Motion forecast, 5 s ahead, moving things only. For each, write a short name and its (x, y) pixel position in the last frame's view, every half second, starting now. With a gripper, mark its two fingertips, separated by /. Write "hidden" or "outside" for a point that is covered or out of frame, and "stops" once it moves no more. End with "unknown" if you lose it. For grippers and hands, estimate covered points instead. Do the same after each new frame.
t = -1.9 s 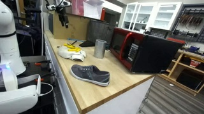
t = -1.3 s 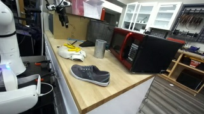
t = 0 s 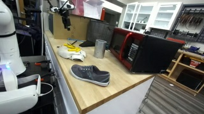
gripper: (69, 30)/(66, 29) (71, 32)/(70, 30) (72, 36)/(72, 33) (73, 41)/(75, 38) (75, 44)/(77, 41) (75, 46)/(78, 43) (74, 46)/(78, 44) (75, 45)/(78, 42) (78, 41)/(80, 38) (79, 41)/(80, 39) (79, 44)/(79, 42)

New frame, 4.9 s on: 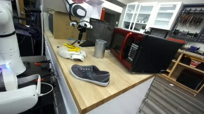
gripper: (79, 44)/(79, 41) (78, 46)/(79, 43) (79, 45)/(79, 42) (76, 39)/(75, 36) (71, 37)/(68, 34) (72, 39)/(67, 37) (71, 40)/(65, 39) (70, 42)/(64, 41) (71, 44)/(65, 43) (72, 46)/(65, 44) (73, 46)/(66, 45)

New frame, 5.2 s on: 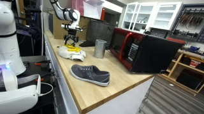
yellow T-handle hex key: (71, 45) (71, 45) (71, 45) (71, 45) (77, 40) (83, 34) (89, 29) (95, 25) (98, 21) (100, 28) (105, 30)
gripper: (74, 46)/(66, 45) (72, 47)/(68, 46) (70, 46)/(70, 46) (71, 46)/(70, 46) (75, 42)/(75, 42) (81, 35)/(81, 35) (88, 30)/(88, 30) (94, 27)/(94, 27) (98, 24)/(98, 24) (99, 31)/(99, 31) (104, 33)/(104, 33)

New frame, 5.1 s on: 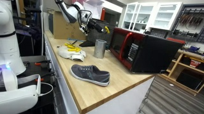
yellow T-handle hex key: (106, 31) (109, 32) (108, 35) (107, 34) (105, 33) (104, 32) (104, 32) (105, 32) (105, 32) (105, 34) (104, 37)
gripper: (106, 33)/(106, 33) (108, 35)/(108, 35) (108, 37)/(108, 38) (106, 38)/(106, 38) (104, 36)/(104, 36) (104, 34)/(104, 35) (104, 35)/(104, 35) (104, 35)/(105, 35) (106, 35)/(106, 35) (106, 37)/(106, 37) (104, 39)/(104, 39)

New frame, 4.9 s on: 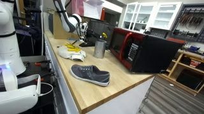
yellow T-handle hex key: (104, 36) (103, 41) stops
gripper: (104, 39)/(104, 39) (102, 38)/(103, 40) (99, 36)/(100, 37) (96, 36)/(96, 35) (90, 40)/(89, 39) (89, 32)/(86, 31) (92, 26)/(86, 26) (96, 28)/(88, 27) (96, 29)/(89, 28) (96, 31)/(88, 30) (100, 36)/(92, 34)

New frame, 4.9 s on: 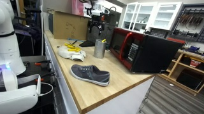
yellow T-handle hex key: (103, 42) (103, 42) (103, 42) (103, 42) (103, 42) (102, 41) (99, 34) (95, 28) (88, 27) (85, 27) (85, 26)
gripper: (99, 35)/(91, 33) (103, 37)/(95, 35) (108, 40)/(99, 38) (107, 42)/(100, 40) (105, 42)/(103, 41) (104, 41)/(103, 41) (102, 33)/(101, 33) (97, 27)/(96, 26) (89, 26)/(88, 25) (86, 26)/(86, 26) (86, 25)/(86, 25)

